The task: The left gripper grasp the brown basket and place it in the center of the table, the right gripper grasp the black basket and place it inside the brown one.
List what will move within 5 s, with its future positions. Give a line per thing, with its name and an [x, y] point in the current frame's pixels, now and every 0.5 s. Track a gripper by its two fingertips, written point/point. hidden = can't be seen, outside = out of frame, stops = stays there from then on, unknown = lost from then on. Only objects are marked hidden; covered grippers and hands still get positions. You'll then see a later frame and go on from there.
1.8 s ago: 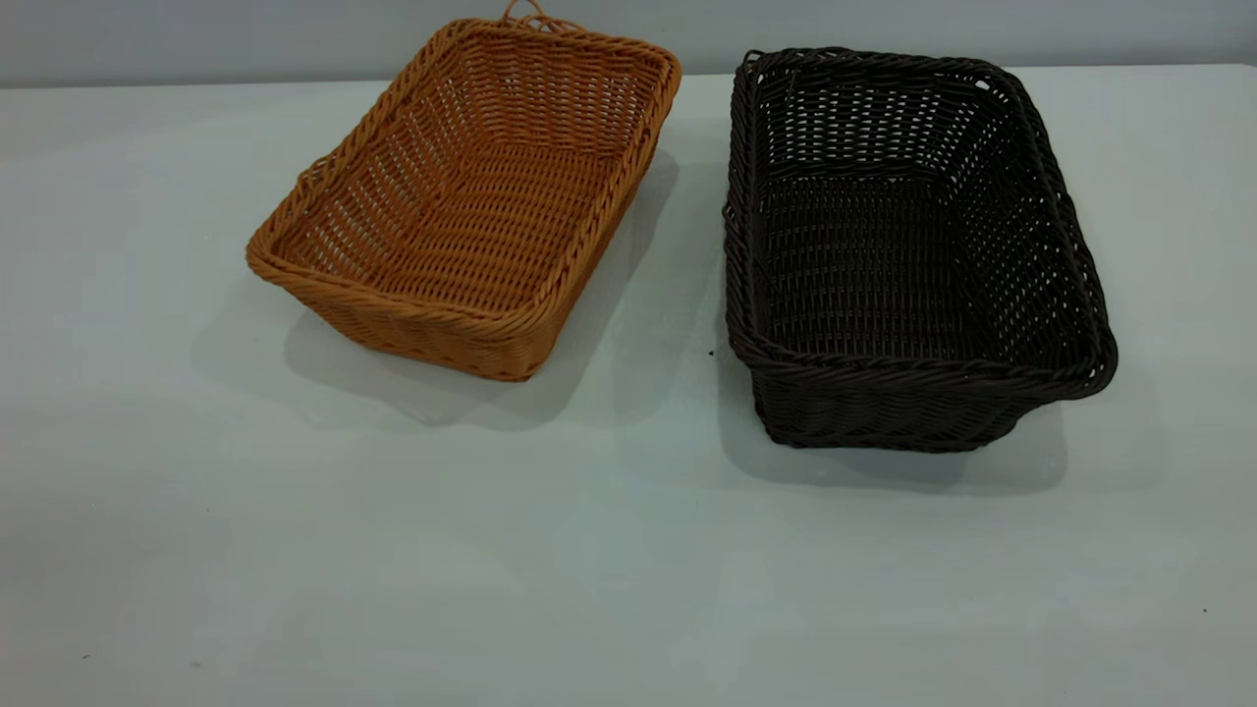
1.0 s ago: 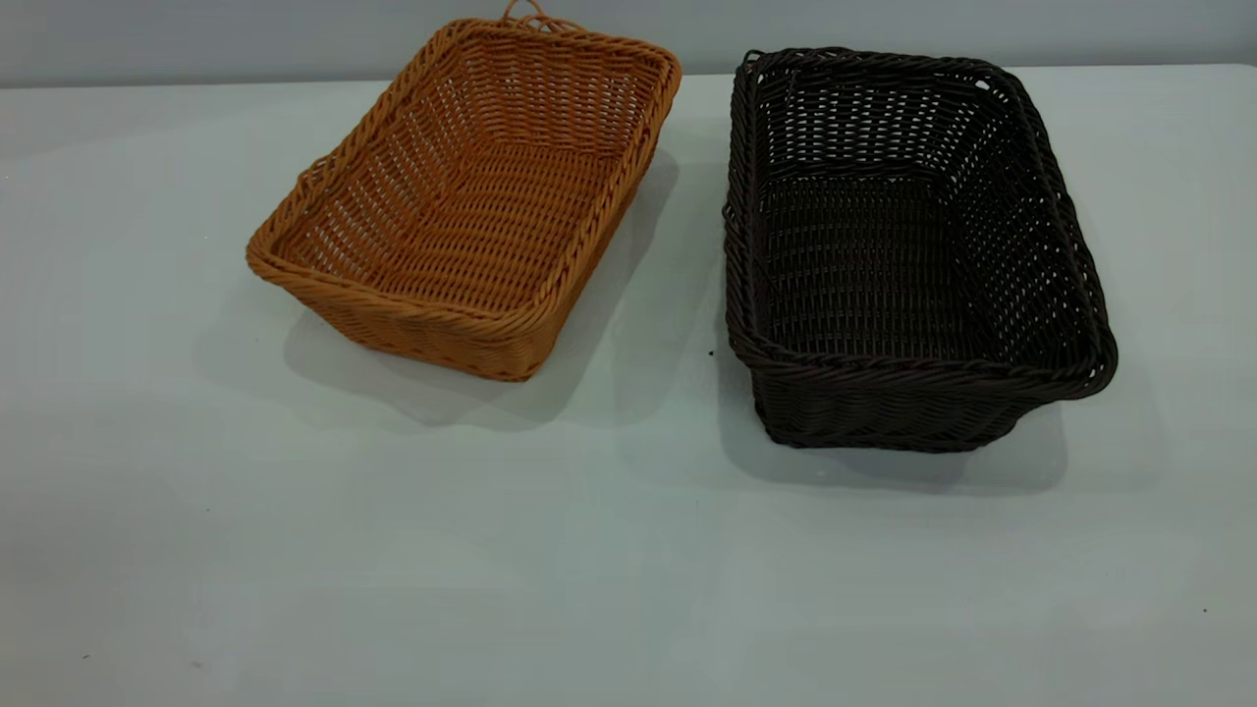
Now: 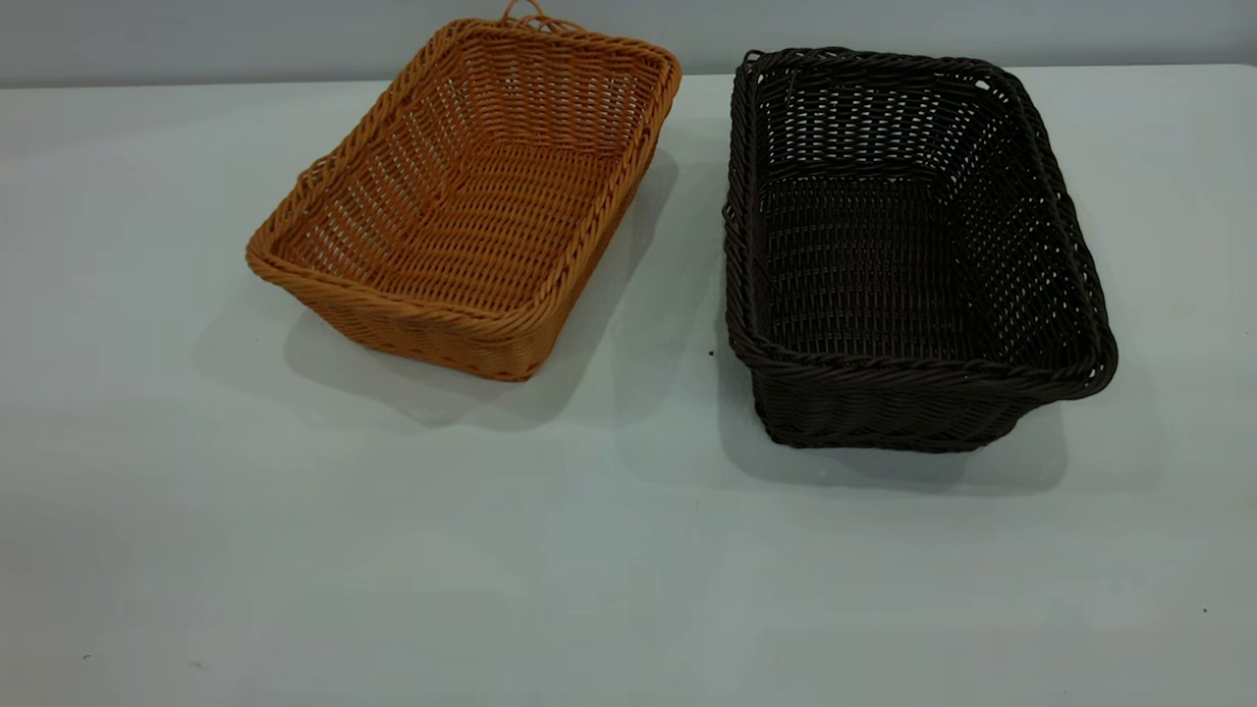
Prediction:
brown wicker basket: [469, 202] [469, 202] [469, 202] [469, 202] [469, 202] [469, 202] [472, 202] [469, 148] [462, 96] [456, 75] [456, 75]
left gripper: outside outside outside outside outside outside [399, 182]/[352, 174] [385, 113]/[364, 107] [372, 34]/[352, 29] [367, 4]/[350, 0] [367, 4]/[350, 0]
right gripper: outside outside outside outside outside outside outside outside [970, 235]/[1077, 382] [901, 325]/[980, 451] [937, 339]/[986, 429]

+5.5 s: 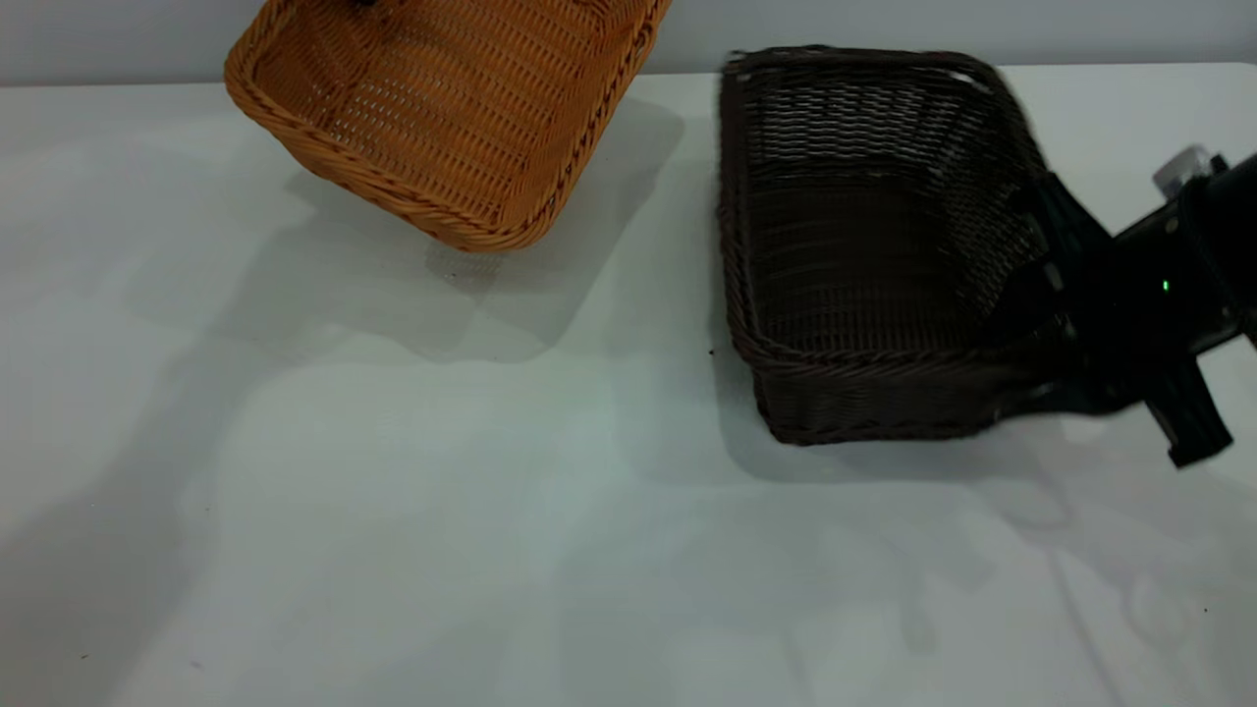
brown wicker basket: [456, 75] [486, 129] [517, 183] [594, 267] [652, 329] stops
black wicker basket: [898, 245] [1036, 131] [1175, 16] [1208, 9] [1229, 4] [1033, 51] [779, 138] [708, 175] [671, 202] [656, 243] [656, 267]
left gripper: [367, 4]/[350, 0] [422, 45]/[406, 36] [477, 86]/[462, 73] [580, 172]/[566, 156] [667, 226]/[648, 206] [501, 83]/[446, 53] [339, 28]/[270, 4] [318, 23]/[246, 2] [319, 22]/[247, 2] [320, 22]/[248, 2] outside
right gripper: [972, 353]/[992, 409] outside outside outside outside outside [992, 114]/[1021, 122] [965, 124]/[993, 135] [932, 136]/[960, 151] [885, 160]/[946, 183] [904, 122]/[1007, 161]

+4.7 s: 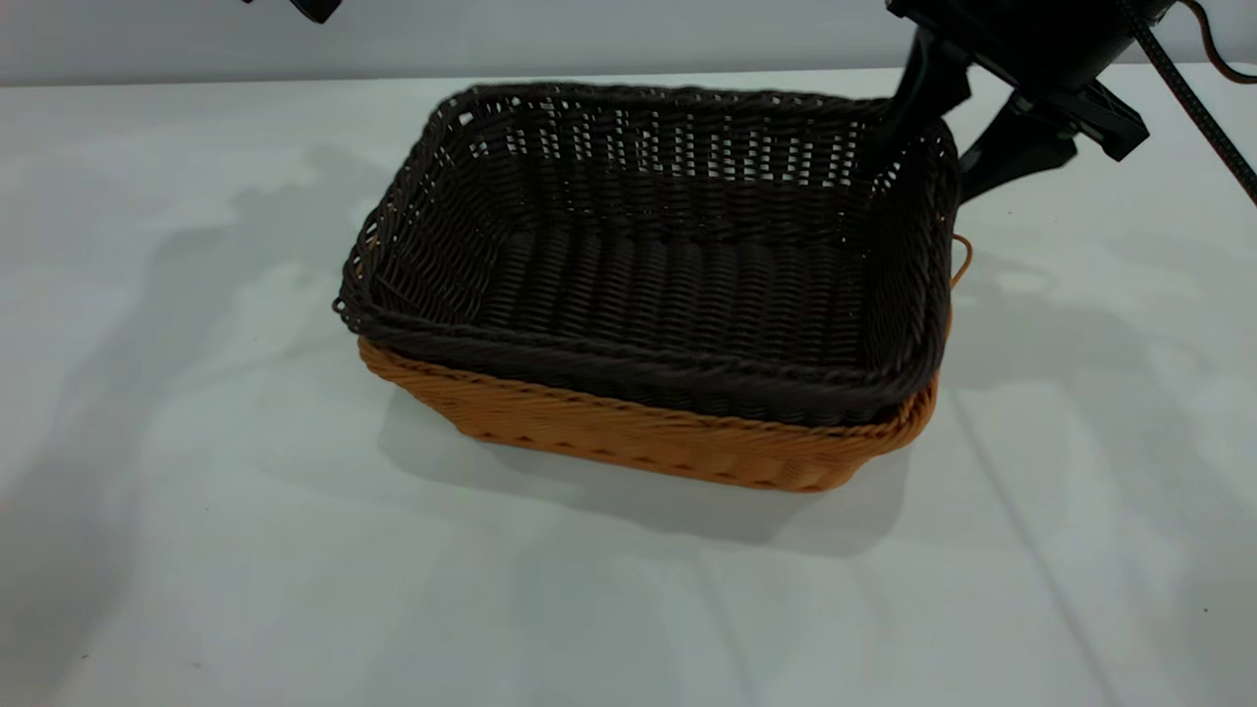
right gripper: [860, 173]/[945, 202] [935, 86]/[1051, 132] outside outside outside outside outside outside outside outside outside

